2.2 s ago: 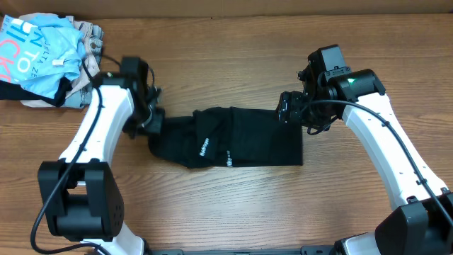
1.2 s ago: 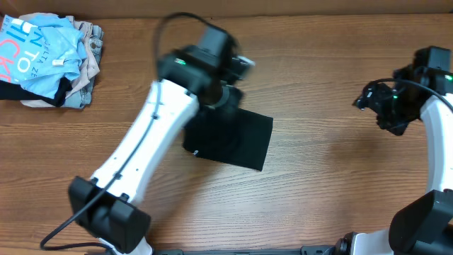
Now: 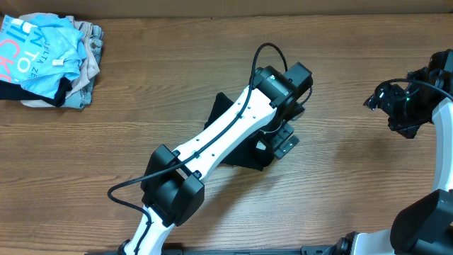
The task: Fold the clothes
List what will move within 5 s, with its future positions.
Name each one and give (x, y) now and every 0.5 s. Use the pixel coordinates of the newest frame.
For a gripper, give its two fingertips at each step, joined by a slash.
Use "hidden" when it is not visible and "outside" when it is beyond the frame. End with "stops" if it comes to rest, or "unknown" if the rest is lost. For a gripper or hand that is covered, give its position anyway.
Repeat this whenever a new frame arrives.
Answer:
black shirt: (243, 133) (243, 133) (219, 129) (195, 124) (180, 120) (178, 119) (178, 119) (178, 119) (159, 88) (135, 48) hidden
robot's left gripper: (254, 129)/(280, 153) (232, 114)/(256, 129) (228, 132)/(246, 142) (198, 125)/(222, 139) (165, 108)/(192, 122) (204, 127)/(230, 142) (190, 132)/(216, 141) (199, 136)/(200, 136) (169, 100)/(170, 101) (109, 39)/(111, 39) outside

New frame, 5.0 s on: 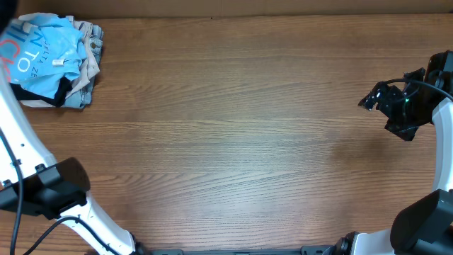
robot's left gripper: outside outside outside (40, 45)/(77, 44) (68, 41)/(100, 32) (133, 40)/(162, 31) (137, 40)/(167, 32) stops
robot's right gripper: (358, 106)/(385, 127) (357, 106)/(384, 127) (355, 106)/(382, 127) (354, 107)/(381, 127) (355, 108)/(383, 128) (393, 108)/(438, 129) (396, 113)/(443, 134) (371, 92)/(419, 100) (327, 131)/(365, 128) (319, 145)/(352, 143) (319, 146)/(353, 143)

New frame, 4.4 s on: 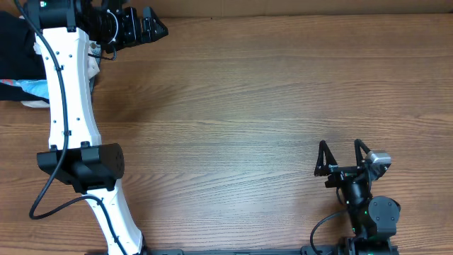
robot's left gripper: (138, 40)/(167, 32) (138, 40)/(167, 32) (137, 40)/(167, 32) (119, 48)/(154, 41) (104, 101)/(145, 98) (107, 131)/(150, 133) (126, 138)/(165, 146) (127, 148)/(164, 153) stops

